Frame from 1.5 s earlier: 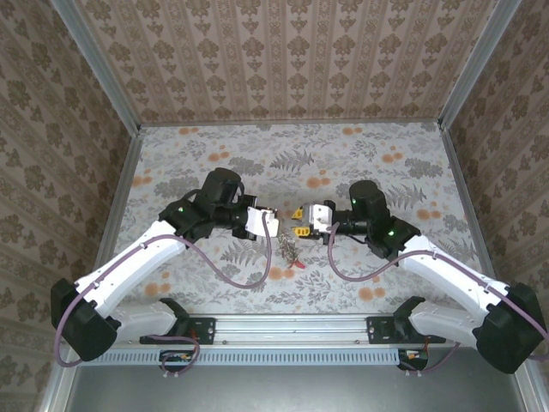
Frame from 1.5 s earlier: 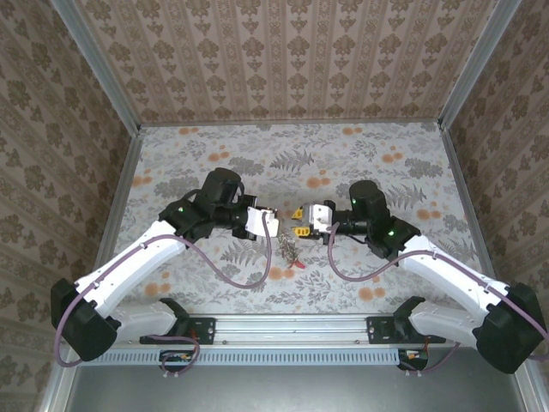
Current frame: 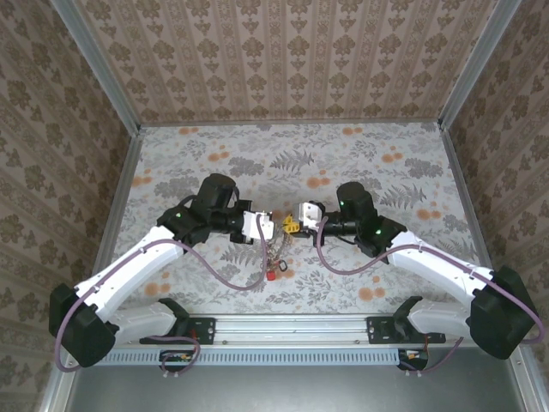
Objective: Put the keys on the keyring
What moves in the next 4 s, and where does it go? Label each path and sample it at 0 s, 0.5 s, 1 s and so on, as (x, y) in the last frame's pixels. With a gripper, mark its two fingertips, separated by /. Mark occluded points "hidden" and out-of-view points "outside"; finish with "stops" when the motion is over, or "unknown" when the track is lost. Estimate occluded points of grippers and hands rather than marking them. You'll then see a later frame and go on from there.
metal keyring with tagged keys: (277, 243) (276, 242) (274, 241) (297, 233) (317, 226) (304, 228) (290, 231) (287, 232) (285, 233)
robot's left gripper: (271, 223)/(271, 224) (272, 222)/(272, 222) (273, 216)/(273, 217) (268, 198)/(268, 198) (313, 197)/(313, 198) (283, 227)/(283, 227) (268, 237)/(268, 240) (242, 214)/(250, 233) (173, 204)/(203, 208)
robot's right gripper: (283, 226)/(283, 225) (283, 226)/(283, 225) (285, 237)/(286, 220) (319, 232)/(335, 199) (353, 207)/(385, 191) (354, 209)/(385, 193) (351, 212)/(380, 195) (368, 204)/(402, 195) (372, 203)/(404, 202)

